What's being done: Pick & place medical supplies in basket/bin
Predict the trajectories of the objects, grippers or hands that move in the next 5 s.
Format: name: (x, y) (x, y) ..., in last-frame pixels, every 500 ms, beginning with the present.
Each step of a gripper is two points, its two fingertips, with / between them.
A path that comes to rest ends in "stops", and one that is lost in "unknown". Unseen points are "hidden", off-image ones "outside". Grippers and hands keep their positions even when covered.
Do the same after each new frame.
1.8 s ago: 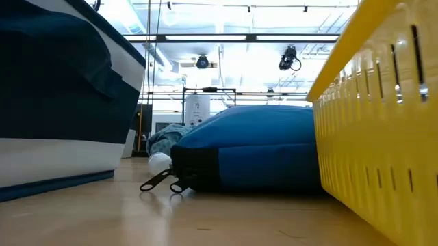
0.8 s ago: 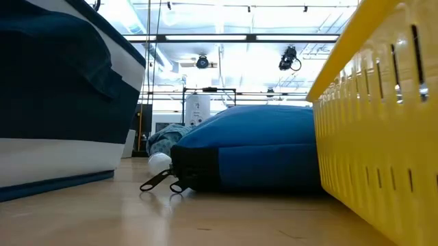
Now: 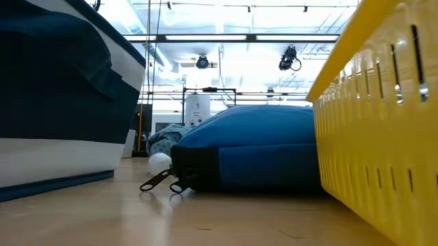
left gripper: outside outside outside outside outside outside outside outside outside (171, 104)/(174, 99) (190, 116)/(199, 109)
right gripper: outside outside outside outside outside outside outside outside (300, 108)/(298, 104) (310, 114)/(308, 110) (317, 117)/(315, 113)

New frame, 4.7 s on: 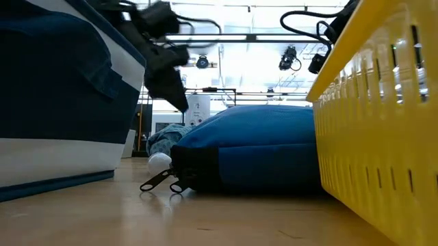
small white plastic bottle: hidden hidden hidden hidden hidden hidden (239, 108) (219, 76) (190, 81) hidden hidden
left gripper: (183, 113)/(188, 108) (195, 118)/(206, 110) (199, 127)/(215, 116) (192, 139)/(212, 129) (188, 149)/(208, 140) (192, 150)/(202, 145) (224, 119)/(233, 113) (219, 78)/(224, 74) (184, 87)/(189, 84) (148, 103)/(153, 100) (124, 120)/(129, 118)
right gripper: (316, 116)/(314, 112) (318, 117)/(316, 113) (319, 118)/(317, 113) (319, 118)/(317, 113) (318, 117)/(316, 113) (318, 117)/(316, 113) (316, 115)/(313, 111) (308, 112)/(306, 108) stops

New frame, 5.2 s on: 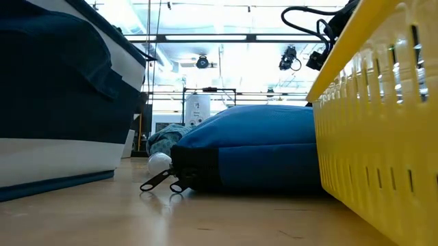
left gripper: (118, 128)/(123, 125) (109, 134)/(116, 131) (105, 136)/(114, 133) (101, 136)/(117, 131) (101, 133)/(121, 128) (107, 126)/(125, 120) (121, 120)/(138, 114) (170, 121)/(187, 114) (219, 121)/(236, 113) (248, 130)/(265, 123) (246, 144)/(263, 137)

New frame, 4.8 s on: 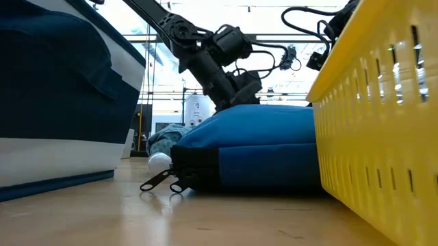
left gripper: (248, 139)/(264, 133) (243, 150)/(261, 145) (249, 152)/(257, 148) (271, 135)/(278, 131) (283, 111)/(288, 108) (243, 102)/(248, 99) (203, 93)/(208, 90) (170, 93)/(175, 90) (145, 108)/(152, 105) (121, 122)/(129, 119) (105, 130)/(117, 126)

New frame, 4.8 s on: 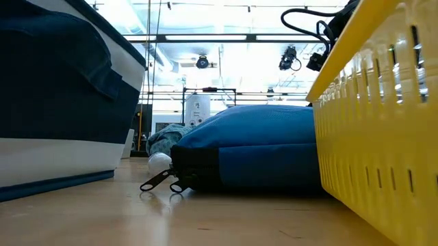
small white plastic bottle: hidden hidden hidden hidden hidden hidden hidden hidden (262, 103) (247, 77) (236, 51)
left gripper: (106, 131)/(115, 128) (104, 129)/(119, 124) (120, 114)/(134, 109) (159, 84)/(163, 77) (186, 70)/(186, 60) (195, 69)/(194, 61) (197, 68)/(196, 59) (197, 67)/(196, 59) (197, 67)/(196, 58) (199, 53)/(197, 41) (210, 41)/(206, 26)
right gripper: (306, 111)/(304, 107) (306, 111)/(304, 107) (313, 116)/(310, 111) (328, 128)/(322, 122) (338, 138)/(326, 132) (333, 147)/(319, 141) (316, 143)/(306, 138) (294, 127)/(290, 125) (273, 112)/(274, 112) (245, 84)/(250, 82) (231, 58)/(236, 56)

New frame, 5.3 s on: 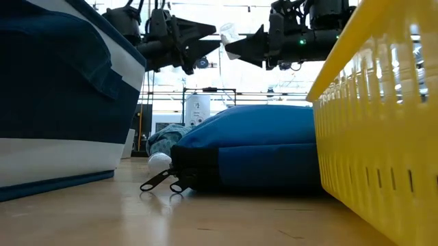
small white plastic bottle: (231, 41) (231, 42) (232, 45) (232, 47) (230, 52) (217, 71) (192, 82) hidden hidden hidden hidden
left gripper: (221, 43)/(216, 29) (226, 49)/(236, 28) (229, 45)/(245, 35) (229, 46)/(246, 38) (228, 51)/(245, 45) (218, 70)/(230, 66) (194, 82)/(204, 83) (166, 98)/(176, 99) (137, 116)/(146, 115) (116, 129)/(127, 126) (110, 131)/(127, 128)
right gripper: (224, 48)/(231, 46) (224, 48)/(231, 46) (224, 51)/(231, 49) (225, 57)/(232, 57) (229, 79)/(235, 85) (236, 103)/(243, 107) (241, 107)/(248, 112) stops

